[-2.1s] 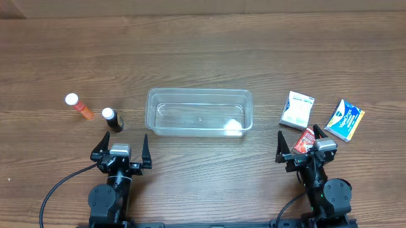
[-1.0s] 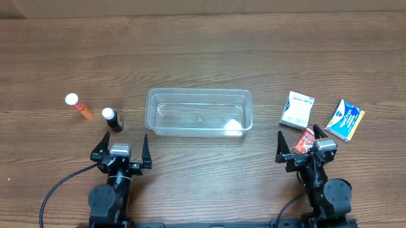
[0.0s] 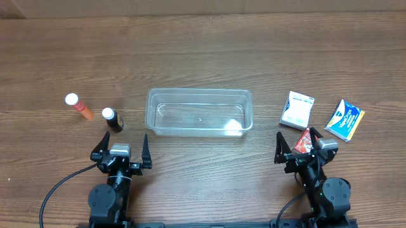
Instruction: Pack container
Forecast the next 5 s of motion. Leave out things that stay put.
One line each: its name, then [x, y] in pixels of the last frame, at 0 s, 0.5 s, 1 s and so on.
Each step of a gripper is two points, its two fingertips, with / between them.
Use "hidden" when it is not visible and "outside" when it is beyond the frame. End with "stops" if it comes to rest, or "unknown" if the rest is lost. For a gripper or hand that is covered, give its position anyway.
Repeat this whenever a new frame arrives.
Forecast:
dark bottle with white cap: [113, 120] [113, 120] hidden [113, 120] [113, 120] [113, 120] [127, 105] [160, 89] [161, 106] [158, 110] [158, 109]
robot's left gripper: [110, 133]/[145, 136] [106, 133]/[142, 135] [103, 133]/[140, 133] [81, 115]/[116, 105] [96, 121]/[121, 113] [107, 120]/[114, 118] [117, 103]/[124, 101] [162, 98]/[169, 98] [157, 106]/[164, 106] [151, 110]/[166, 109] [104, 94]/[139, 84]
robot's right gripper: [279, 134]/[310, 130] [284, 132]/[317, 131] [278, 124]/[311, 126] [292, 121]/[324, 130] stops

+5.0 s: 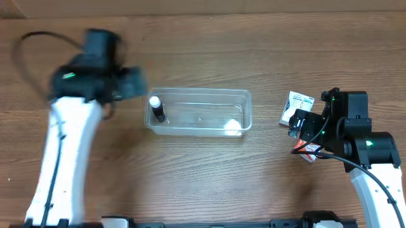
orange tube with white cap: hidden [79, 106] [79, 106] [78, 106] [112, 103] [139, 107] [151, 117] [153, 120] stops
robot's left gripper: [104, 94]/[139, 84] [58, 115]/[86, 94] [72, 111]/[88, 100] [77, 110]/[84, 105] [102, 95]/[110, 92] [139, 112]/[147, 111] [147, 122]/[154, 121] [141, 126]/[161, 124] [136, 102]/[167, 99] [97, 85]/[136, 78] [97, 86]/[136, 79]
robot's right gripper: [292, 121]/[324, 130] [292, 121]/[324, 130] [292, 121]/[324, 130] [292, 121]/[324, 130] [292, 121]/[324, 130] [292, 121]/[324, 130] [292, 121]/[324, 130] [292, 121]/[324, 130] [292, 120]/[324, 130] [297, 86]/[327, 98] [287, 104]/[315, 114]

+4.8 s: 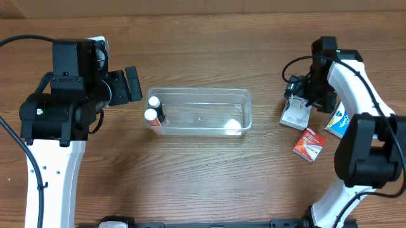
white box: [297, 110] [298, 111] [299, 113] [247, 79] [233, 108] [231, 113] stops
blue and yellow box: [344, 120] [344, 120] [344, 120] [344, 120] [344, 120] [344, 120] [344, 120] [345, 120] [345, 121] [344, 122] [326, 102]
robot's right gripper: [290, 99]/[318, 109] [286, 111]/[312, 119] [288, 111]/[308, 118] [238, 91]/[263, 90] [221, 110]/[244, 108] [219, 111]/[245, 108] [230, 89]/[263, 90] [364, 82]/[391, 105] [336, 111]/[359, 131] [332, 116]/[352, 133] [322, 106]/[341, 120]

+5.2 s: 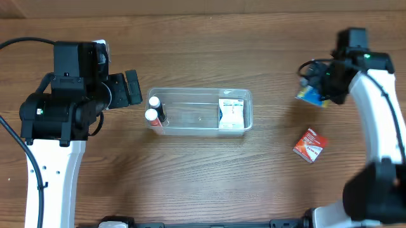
blue and yellow box: [317, 91] [215, 88] [202, 109] [202, 114] stops
red box: [310, 145] [310, 145] hidden [310, 145] [310, 145] [310, 145] [310, 145] [311, 145] [281, 122] [239, 91] [234, 98]
robot's right gripper: [304, 83]/[327, 94] [202, 97]/[227, 93] [190, 113]/[213, 113] [191, 117]/[217, 117] [210, 86]/[244, 89] [316, 101]/[345, 122] [300, 136]/[325, 154] [302, 142]/[321, 155] [299, 127]/[315, 139] [229, 93]/[250, 94] [219, 112]/[240, 112]

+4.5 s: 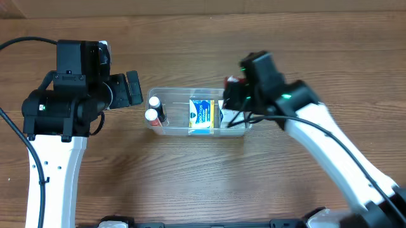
red box: [237, 89] [234, 98] [232, 108] stops
robot's left gripper: [98, 91]/[137, 85] [98, 92]/[137, 86] [98, 93]/[137, 86] [98, 94]/[137, 87] [97, 94]/[136, 87] [97, 94]/[136, 87] [97, 94]/[136, 87] [97, 94]/[136, 87] [92, 99]/[132, 93] [97, 140]/[135, 135] [97, 140]/[135, 136]
robot's right gripper: [225, 96]/[247, 97] [219, 112]/[240, 112] [223, 112]/[248, 112] [246, 116]/[265, 118] [246, 142]/[249, 142] [245, 136]/[245, 136] [247, 135]/[247, 135] [242, 94]/[275, 99] [268, 103]/[304, 111] [288, 112]/[319, 125] [323, 104]/[350, 123]

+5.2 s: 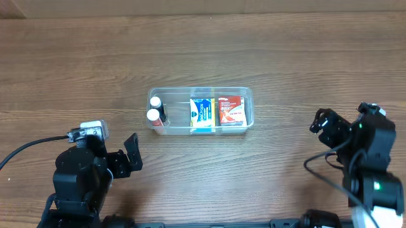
robot's left gripper: [97, 140]/[135, 136] [97, 140]/[135, 135] [99, 150]/[136, 145] [99, 150]/[136, 145] [99, 150]/[136, 145] [99, 151]/[136, 145] [99, 151]/[136, 145] [99, 151]/[136, 145] [99, 151]/[136, 145] [108, 149]/[141, 144] [104, 134]/[138, 131]
robot's right gripper: [319, 112]/[346, 129] [301, 142]/[331, 152] [302, 141]/[331, 153] [300, 148]/[329, 160] [288, 147]/[322, 142] [275, 137]/[308, 126] stops

